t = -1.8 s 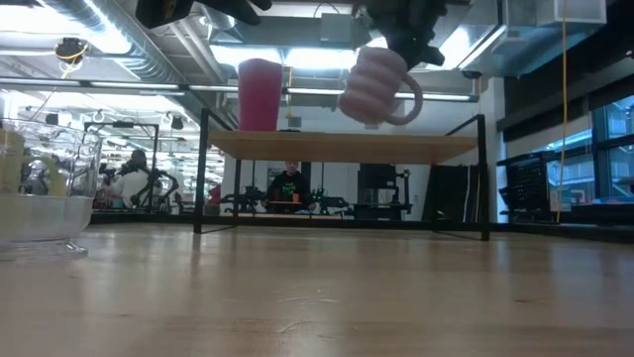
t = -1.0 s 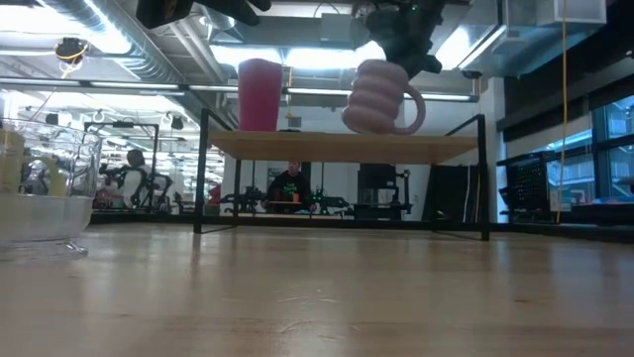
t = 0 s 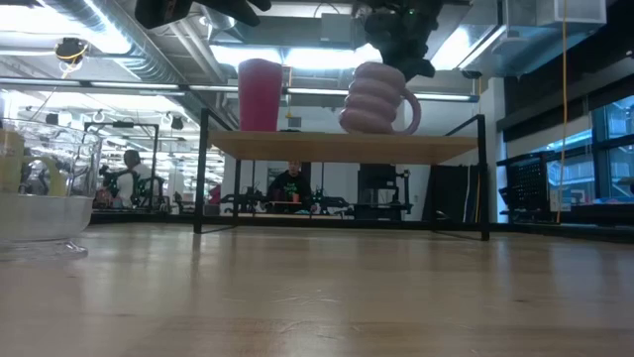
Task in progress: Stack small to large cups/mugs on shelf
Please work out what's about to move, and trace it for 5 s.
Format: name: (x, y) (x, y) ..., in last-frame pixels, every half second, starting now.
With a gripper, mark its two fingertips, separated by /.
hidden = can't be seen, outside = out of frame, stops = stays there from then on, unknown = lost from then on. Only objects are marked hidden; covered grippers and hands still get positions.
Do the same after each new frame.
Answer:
pink ribbed mug: (376, 100) (373, 103) (369, 103) (369, 103) (369, 103) (369, 103) (359, 103) (346, 102) (336, 102) (325, 102) (328, 102)
robot's right gripper: (380, 96)/(383, 98) (375, 95)/(380, 99) (368, 92)/(376, 98) (376, 60)/(383, 64) (401, 99)/(401, 99) (392, 110)/(393, 110) (380, 97)/(380, 97) (368, 86)/(368, 86) (356, 76)/(357, 77) (340, 75)/(341, 75) (338, 75)/(339, 75)

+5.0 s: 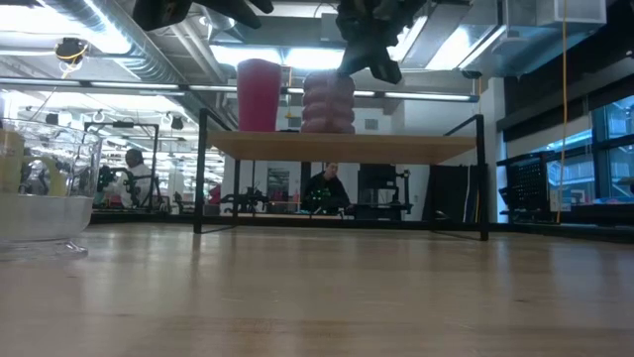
robot's right gripper: (338, 75)/(339, 75) (358, 89)/(358, 89) (354, 92)/(355, 92) (347, 89)/(348, 89) (346, 84)/(346, 84) (340, 78)/(341, 79) (334, 68)/(334, 69) (326, 58)/(326, 59) (329, 60)/(329, 60) (333, 69)/(333, 70) (322, 71)/(322, 72)

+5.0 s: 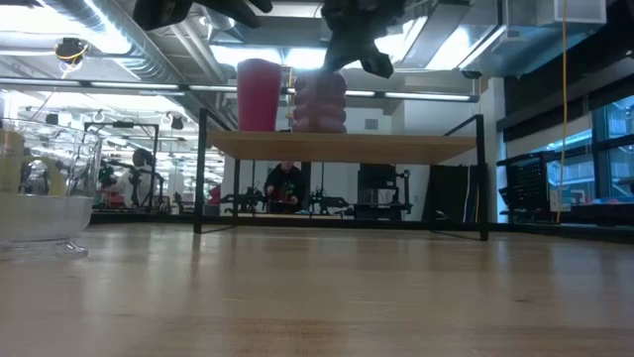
clear glass cup: (38, 188) (38, 188) (38, 188) (38, 188) (38, 188) (38, 188) (38, 188) (38, 188) (38, 188) (50, 189) (54, 189)
robot's left gripper: (257, 23)/(265, 10) (256, 21)/(264, 7) (256, 21)/(264, 7) (256, 21)/(264, 7) outside outside outside (51, 52)/(58, 48) outside outside outside
robot's right gripper: (322, 71)/(322, 72) (344, 84)/(344, 84) (343, 88)/(343, 88) (339, 87)/(340, 87) (351, 74)/(351, 76) outside outside outside outside outside outside/(321, 4)

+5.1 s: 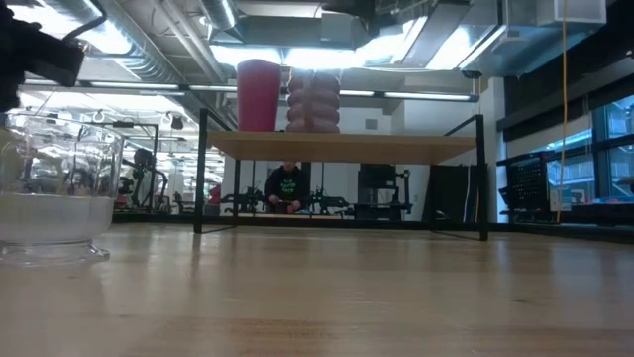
yellow mug: (3, 178) (18, 186) (89, 115) (201, 80) (246, 94) (263, 120) (305, 154) (355, 188) (401, 195) (423, 206) (427, 208)
robot's left gripper: outside (37, 164)/(36, 164) (117, 98)/(117, 98) (209, 72)/(209, 72) (262, 80)/(262, 80) (293, 87)/(293, 87) (283, 152)/(282, 152) (313, 105)/(304, 102) (341, 104)/(336, 102) (362, 115)/(362, 113) (342, 143)/(342, 143)
robot's right gripper: outside/(322, 6) outside/(326, 15) (319, 7)/(326, 32) outside/(331, 8) outside outside outside outside outside outside/(529, 9) (529, 105)/(530, 106)

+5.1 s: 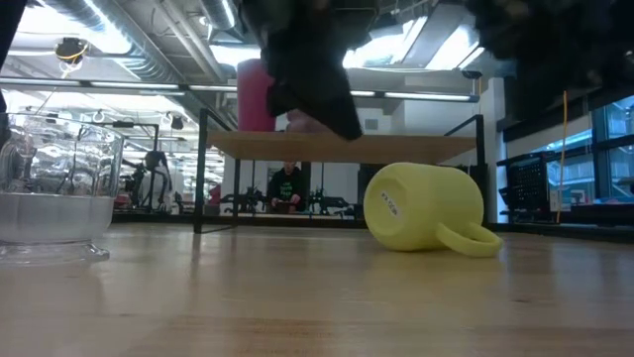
yellow mug: (427, 208) (427, 208) (427, 208) (415, 208) (407, 208) (407, 208) (381, 205) (355, 203) (336, 204) (316, 205) (317, 205)
robot's left gripper: (355, 137)/(355, 137) (351, 166)/(352, 165) (368, 182)/(368, 182) (369, 182)/(370, 182) (369, 182)/(369, 182) (369, 181)/(369, 181) (368, 181)/(368, 181) (367, 182)/(367, 182) (250, 189)/(250, 189) (230, 201)/(230, 201) (267, 221)/(267, 221)
robot's right gripper: (521, 124)/(521, 125) (489, 191)/(489, 191) (463, 195)/(463, 195) (434, 184)/(434, 184) (421, 142)/(421, 142) (445, 183)/(445, 183) (420, 195)/(420, 195) (389, 158)/(389, 158) (404, 171)/(404, 171) (396, 163)/(396, 164) (398, 168)/(398, 168)

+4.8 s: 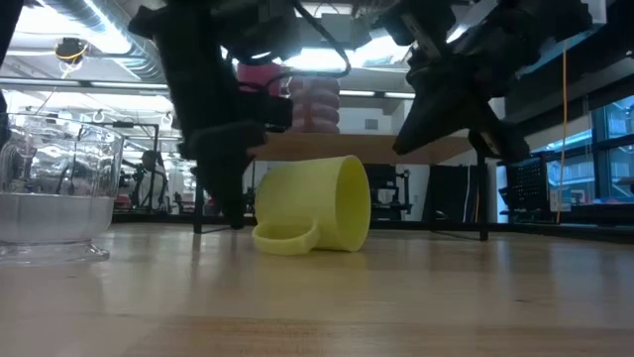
yellow mug: (312, 205) (326, 205) (359, 192) (364, 194) (369, 196) (369, 196) (372, 196) (377, 194) (384, 187) (395, 141) (401, 96)
robot's left gripper: (239, 228)/(239, 228) (276, 221)/(276, 221) (303, 231)/(303, 231) (308, 227)/(308, 227) (292, 207)/(293, 207) (295, 184)/(301, 180) (293, 183)/(303, 177) (295, 182)/(304, 177) (297, 181)/(306, 176) (297, 181)/(307, 177) (298, 174)/(307, 170)
robot's right gripper: (398, 152)/(398, 152) (380, 195)/(380, 195) (338, 150)/(338, 150) (340, 142)/(340, 142) (313, 102)/(319, 114) (405, 130)/(413, 141) (395, 174)/(404, 184) (389, 167)/(390, 169) (392, 168)/(393, 168) (402, 105)/(402, 105) (410, 71)/(410, 71)

